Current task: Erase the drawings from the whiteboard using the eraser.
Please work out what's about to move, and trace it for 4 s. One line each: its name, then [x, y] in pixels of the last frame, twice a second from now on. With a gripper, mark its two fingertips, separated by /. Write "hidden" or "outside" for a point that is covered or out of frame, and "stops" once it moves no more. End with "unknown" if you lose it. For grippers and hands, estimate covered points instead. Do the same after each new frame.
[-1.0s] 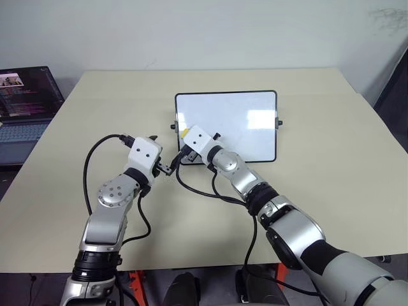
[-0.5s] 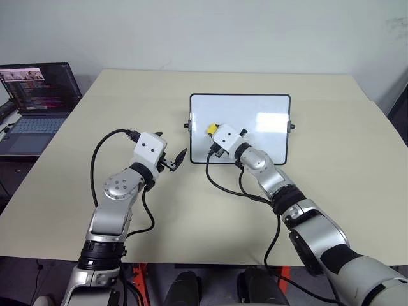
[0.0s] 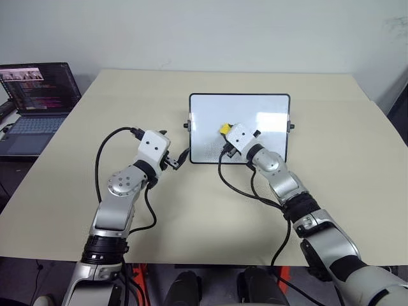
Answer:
yellow and black eraser: [228, 131] [251, 127] [286, 135] [315, 144] [307, 155] [305, 157] [304, 159] stops
left gripper: [167, 131]/[190, 147] [184, 125]/[207, 145] [214, 144]/[232, 164] [226, 157]/[241, 181] [231, 162]/[243, 188] [231, 162]/[243, 188] [229, 161]/[243, 187] [194, 166]/[214, 181] [149, 173]/[177, 176]
right gripper: [221, 133]/[230, 125] [242, 128]/[254, 122] [276, 136]/[289, 129] [306, 142]/[319, 136] [297, 152]/[310, 148] [296, 154]/[310, 150] [291, 154]/[318, 148] [295, 160]/[325, 156] [300, 169]/[331, 166]

